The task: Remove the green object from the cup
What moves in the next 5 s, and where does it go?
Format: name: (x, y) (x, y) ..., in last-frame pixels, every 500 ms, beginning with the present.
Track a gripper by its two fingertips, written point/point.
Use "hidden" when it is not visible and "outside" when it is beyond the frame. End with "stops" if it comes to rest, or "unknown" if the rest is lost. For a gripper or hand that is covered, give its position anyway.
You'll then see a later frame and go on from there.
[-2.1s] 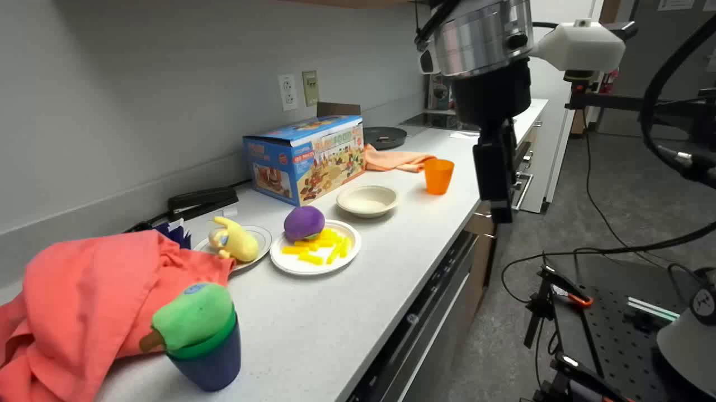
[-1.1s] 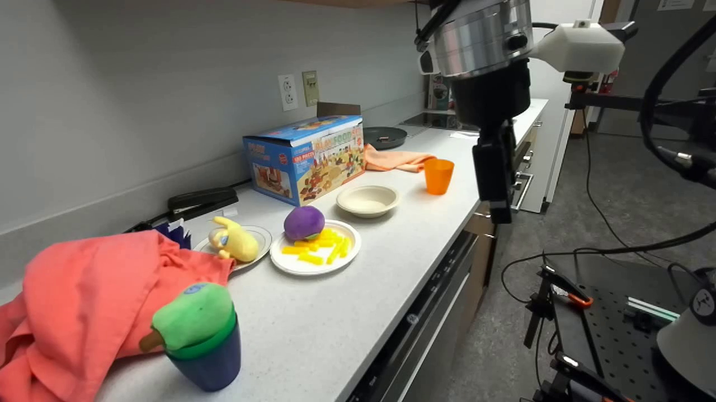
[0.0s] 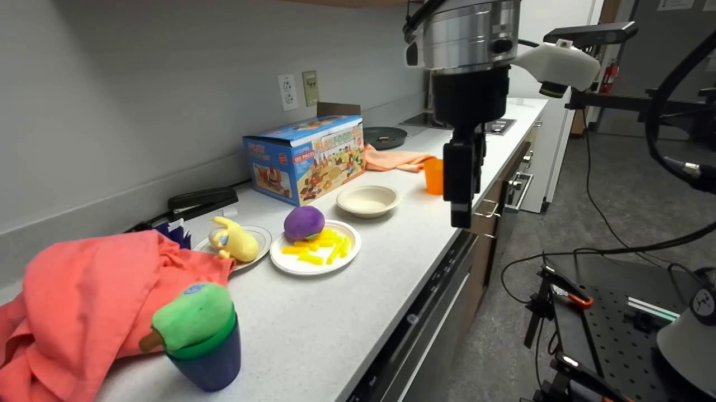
gripper: (470, 191)/(460, 223) (470, 191)/(461, 223) (471, 191)/(461, 223) (431, 173)/(416, 202) (350, 181)/(322, 202) (314, 204)/(286, 220) (315, 206)/(287, 223) (301, 232)/(276, 257) (245, 263)/(228, 305) (208, 272)/(195, 316) (199, 276)/(187, 321)

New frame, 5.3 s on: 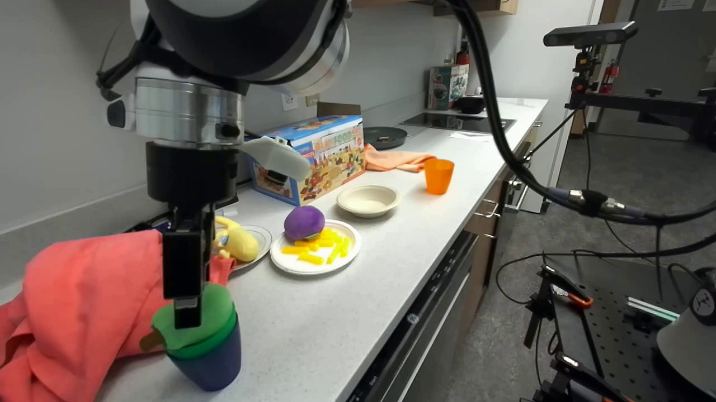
green plush pear: (191, 316) (183, 325) (176, 334) (141, 339) (116, 343) (135, 348) (149, 348) (153, 344) (143, 342) stops
stacked blue and green cups: (206, 349) (199, 354) (192, 358) (177, 360) (166, 361) (173, 362) stops
gripper: (200, 279)/(191, 321) (197, 297)/(193, 314) (190, 303)/(190, 304) (149, 300)/(149, 301) (138, 310)/(137, 311) (156, 319)/(156, 320) (177, 317)/(176, 318) (173, 312)/(173, 313) (164, 309)/(164, 310) stops

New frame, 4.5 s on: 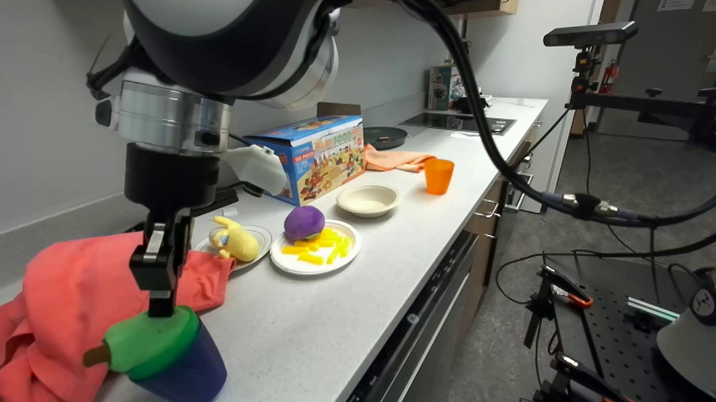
green plush pear: (143, 342) (143, 342) (143, 342) (146, 342) (152, 343) (153, 343) (153, 343) (153, 343) (153, 343) (153, 344) (143, 320)
gripper: (164, 309)/(164, 310) (164, 309)/(164, 310) (164, 309)/(164, 310) (167, 310)/(166, 311) (171, 313)/(170, 313) (170, 312)/(170, 312) (170, 311)/(170, 312) (170, 311)/(170, 312) (170, 311)/(170, 312) (170, 312)/(170, 313) (156, 292)/(156, 293)

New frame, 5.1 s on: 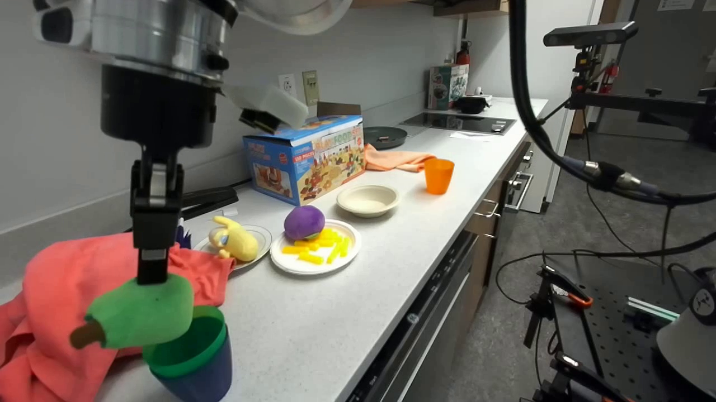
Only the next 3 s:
green plush pear: (140, 313) (192, 250) (260, 224) (304, 234) (311, 238) (309, 243) (306, 248)
gripper: (155, 276)/(155, 277) (205, 215)/(205, 215) (270, 201)/(269, 201) (311, 215)/(311, 215) (318, 222)/(318, 222) (318, 222)/(317, 223) (314, 221)/(304, 235)

